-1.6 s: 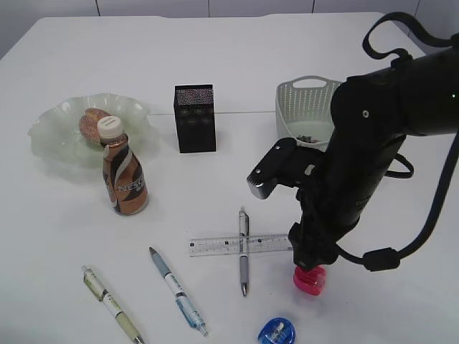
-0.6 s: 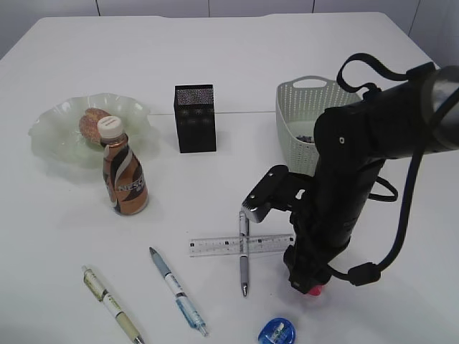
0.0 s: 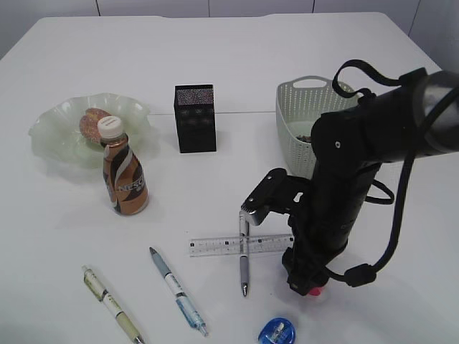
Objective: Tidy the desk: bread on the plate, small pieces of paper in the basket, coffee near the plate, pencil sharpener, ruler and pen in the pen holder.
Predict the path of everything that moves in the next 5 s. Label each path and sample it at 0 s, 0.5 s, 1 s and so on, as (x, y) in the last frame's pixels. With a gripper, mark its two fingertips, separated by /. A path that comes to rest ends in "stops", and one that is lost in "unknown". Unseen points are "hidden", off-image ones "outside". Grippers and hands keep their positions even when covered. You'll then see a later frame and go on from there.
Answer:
pink pencil sharpener: (309, 279) (310, 281) (311, 282) (280, 223) (250, 164) (230, 114) (211, 86) (205, 71) (202, 72) hidden hidden
robot's right gripper: (299, 290)/(311, 262) (299, 290)/(311, 262) (302, 292)/(311, 270) (295, 277)/(304, 259) (238, 179)/(252, 166) (219, 114)/(235, 109) (201, 80)/(215, 83) (195, 62)/(207, 66) (195, 66)/(207, 71) (190, 73)/(205, 78) (188, 80)/(206, 86)

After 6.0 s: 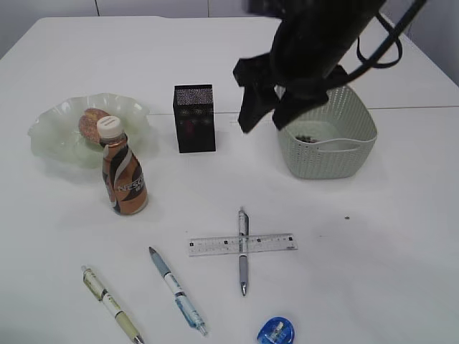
blue pencil sharpener: (277, 333) (277, 333) (277, 333) (277, 333) (277, 333) (277, 333) (278, 334) hidden hidden hidden (209, 95)
robot's right gripper: (244, 123)/(272, 121) (271, 276)/(301, 261) (271, 340)/(295, 309) outside/(296, 316) outside/(291, 316) outside/(291, 326) outside/(288, 333) (252, 319)/(271, 294) (252, 224)/(273, 211) (226, 105)/(245, 103) (197, 91)/(213, 92)

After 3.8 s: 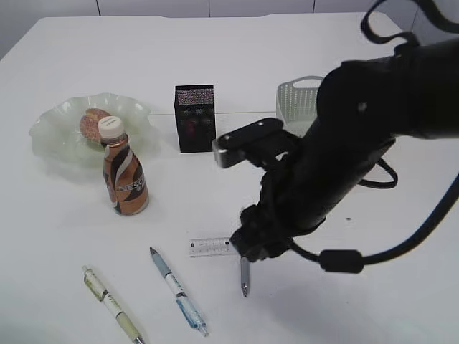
blue pencil sharpener: hidden hidden (209, 95) (206, 88) (203, 84) (204, 83) (206, 81) (206, 81) hidden hidden hidden
robot's right gripper: (249, 258)/(270, 241) (240, 132)/(260, 127) (199, 92)/(217, 92) (199, 80)/(213, 84) (192, 76)/(205, 79) (196, 80)/(209, 84) (197, 74)/(210, 79) (196, 73)/(210, 78) (194, 70)/(210, 77) (196, 93)/(213, 99) (249, 95)/(273, 96)

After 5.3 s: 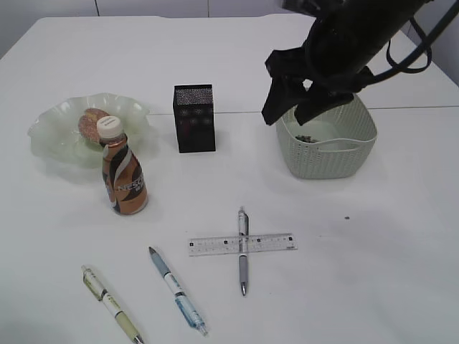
clear plastic ruler: (244, 245) (244, 245) (244, 245) (244, 245) (244, 245) (244, 245) (245, 247) (236, 191) (225, 143) (214, 95) (202, 48)
robot's right gripper: (267, 117)/(293, 117) (230, 203)/(249, 180) (219, 241)/(222, 213) (219, 259)/(217, 231) (215, 262)/(213, 235) (215, 266)/(213, 240) (215, 260)/(214, 243) (206, 195)/(208, 180) (205, 69)/(211, 57) (197, 39)/(206, 31) (188, 25)/(197, 17)

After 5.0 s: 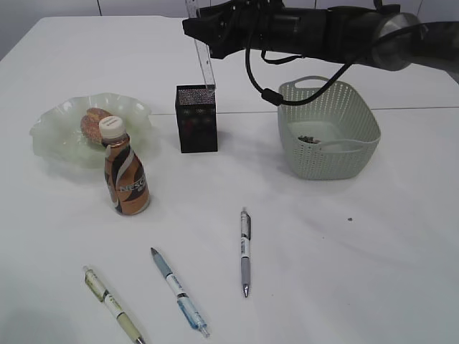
clear plastic ruler: (202, 44) (201, 44) (199, 39) (197, 37) (198, 49) (198, 59) (198, 83) (199, 101) stops
robot's right gripper: (188, 25)/(197, 16) (187, 24)/(196, 16) (184, 10)/(194, 1) (183, 7)/outside (185, 33)/(194, 25) (186, 42)/(194, 35) (185, 51)/(196, 43) (189, 44)/(203, 36) (204, 38)/(221, 35) (221, 74)/(244, 71) (214, 121)/(240, 117)

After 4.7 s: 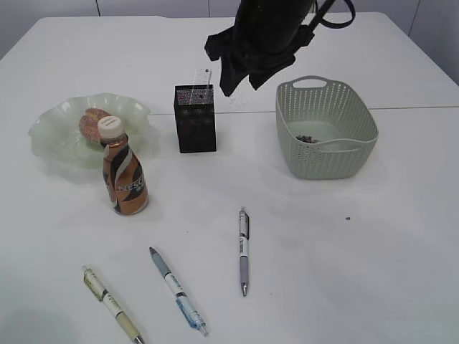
grey and white pen: (244, 252) (244, 252) (244, 252) (244, 252) (244, 252) (244, 252) (244, 252) (245, 252) (246, 253) (249, 249) (237, 205)
robot's right gripper: (226, 90)/(249, 85) (222, 168)/(249, 164) (243, 221)/(271, 219) (233, 225)/(260, 226) (229, 227)/(255, 229) (232, 234)/(257, 236) (239, 234)/(253, 235) (239, 234)/(253, 234) (243, 234)/(251, 234) (243, 233)/(250, 234) (233, 191)/(240, 191)

